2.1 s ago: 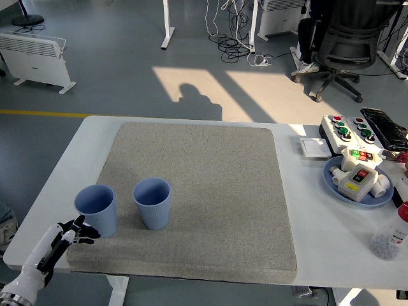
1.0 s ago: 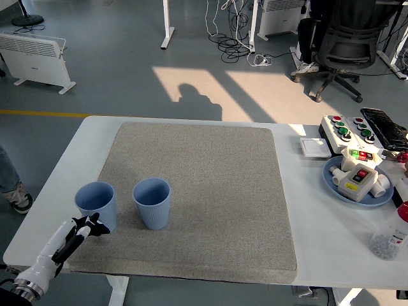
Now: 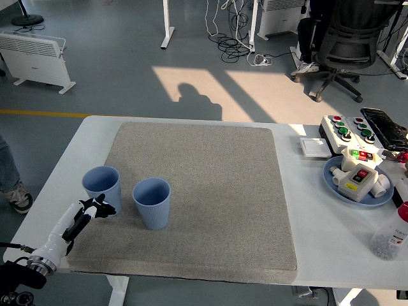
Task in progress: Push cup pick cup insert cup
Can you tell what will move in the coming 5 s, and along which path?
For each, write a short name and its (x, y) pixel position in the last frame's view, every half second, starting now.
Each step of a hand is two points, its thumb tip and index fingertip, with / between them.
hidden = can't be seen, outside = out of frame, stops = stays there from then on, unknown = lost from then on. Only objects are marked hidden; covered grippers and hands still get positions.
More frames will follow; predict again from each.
blue ribbed cup: (103, 190) (107, 180) (110, 175) (111, 170) (112, 165) stops
black and white robot hand: (103, 196)/(111, 208) (105, 183)/(114, 194) (111, 178)/(120, 189) (113, 172)/(122, 184) (115, 166)/(123, 178) (114, 164)/(122, 176) (112, 166)/(120, 178) (127, 166)/(130, 167) (149, 197)/(155, 166) (154, 215)/(170, 168) (152, 212)/(171, 175)

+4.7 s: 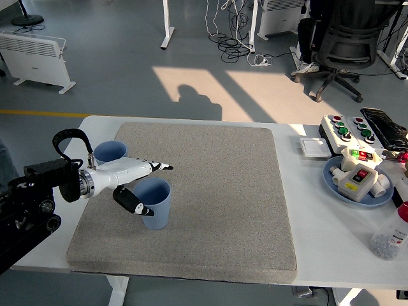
blue ribbed cup: (152, 203) (152, 201) (150, 199) (147, 196) (121, 154) (101, 122) (103, 131) (103, 138) (109, 151) (111, 157) (111, 157)
black and white robot hand: (152, 214)/(172, 168) (152, 212)/(170, 179) (150, 210)/(168, 177) (148, 207)/(166, 175) (122, 165)/(138, 133) (103, 134)/(117, 101) (106, 142)/(119, 110) (106, 147)/(117, 116) (109, 148)/(116, 108) (103, 117)/(99, 85) (48, 109)/(55, 101)

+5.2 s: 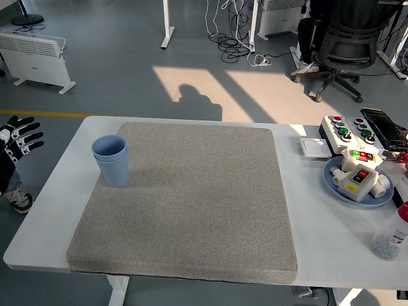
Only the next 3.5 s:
black and white robot hand: (15, 117)/(33, 119) (14, 163)/(45, 162) (13, 157)/(43, 155) (18, 160)/(47, 158) (22, 165)/(50, 164) (22, 168)/(50, 167) (20, 167)/(47, 166) (17, 168)/(44, 166)

